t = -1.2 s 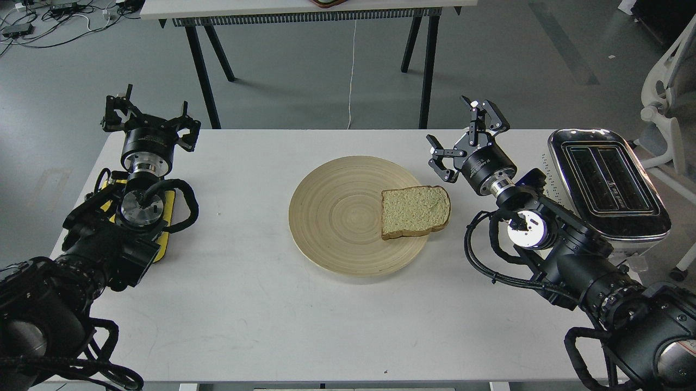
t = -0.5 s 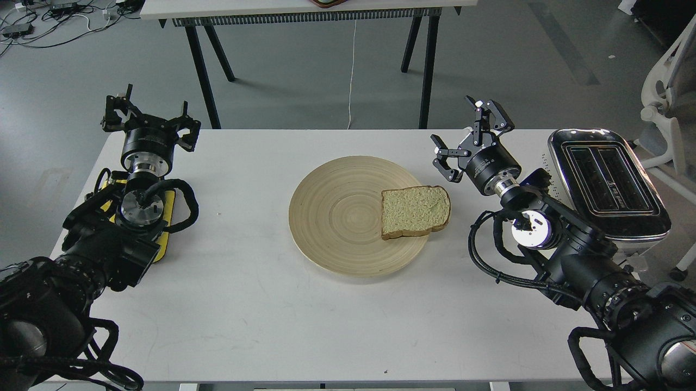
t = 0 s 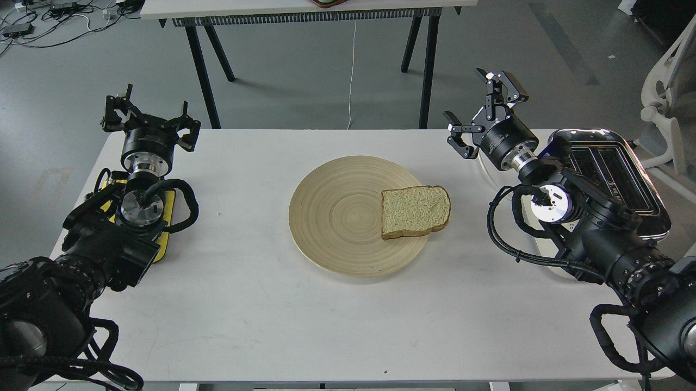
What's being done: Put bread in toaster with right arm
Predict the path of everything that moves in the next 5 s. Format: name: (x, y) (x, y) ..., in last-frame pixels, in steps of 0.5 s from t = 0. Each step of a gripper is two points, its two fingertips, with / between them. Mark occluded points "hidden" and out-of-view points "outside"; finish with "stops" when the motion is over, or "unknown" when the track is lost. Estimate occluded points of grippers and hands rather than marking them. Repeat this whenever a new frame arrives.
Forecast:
slice of bread: (414, 211) (414, 211) (414, 211) (414, 211) (414, 211) (413, 212) (409, 203) (402, 186) (407, 145) (529, 105) (660, 71)
robot's right gripper: (473, 70)/(446, 110) (457, 70)/(438, 112) (450, 112)/(459, 146) (458, 149)/(476, 176) (440, 174)/(459, 197) (433, 187)/(445, 199) (433, 191)/(440, 198) (432, 186)/(432, 186) (436, 126)/(436, 126) (561, 4)/(561, 4) outside

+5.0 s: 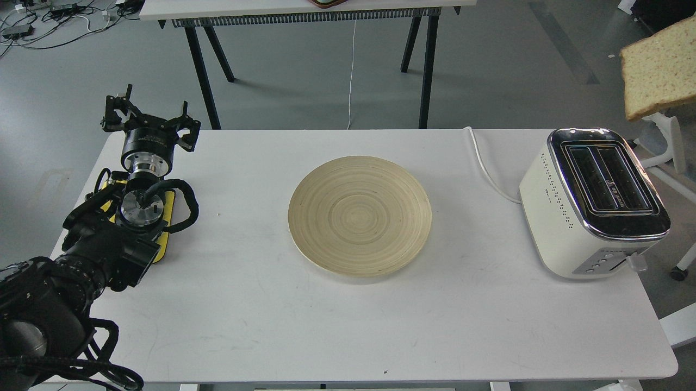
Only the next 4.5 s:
slice of bread: (664, 70) (663, 119) (642, 148) (634, 154) (626, 159) (617, 166) (603, 175) (600, 173) hidden (600, 173)
robot's right gripper: outside outside (678, 110)/(678, 110) (675, 116)/(675, 116) (662, 125)/(662, 125) (632, 130)/(637, 131) (591, 148)/(624, 157) (554, 90)/(587, 111) (458, 74)/(452, 118) (467, 97)/(441, 136)

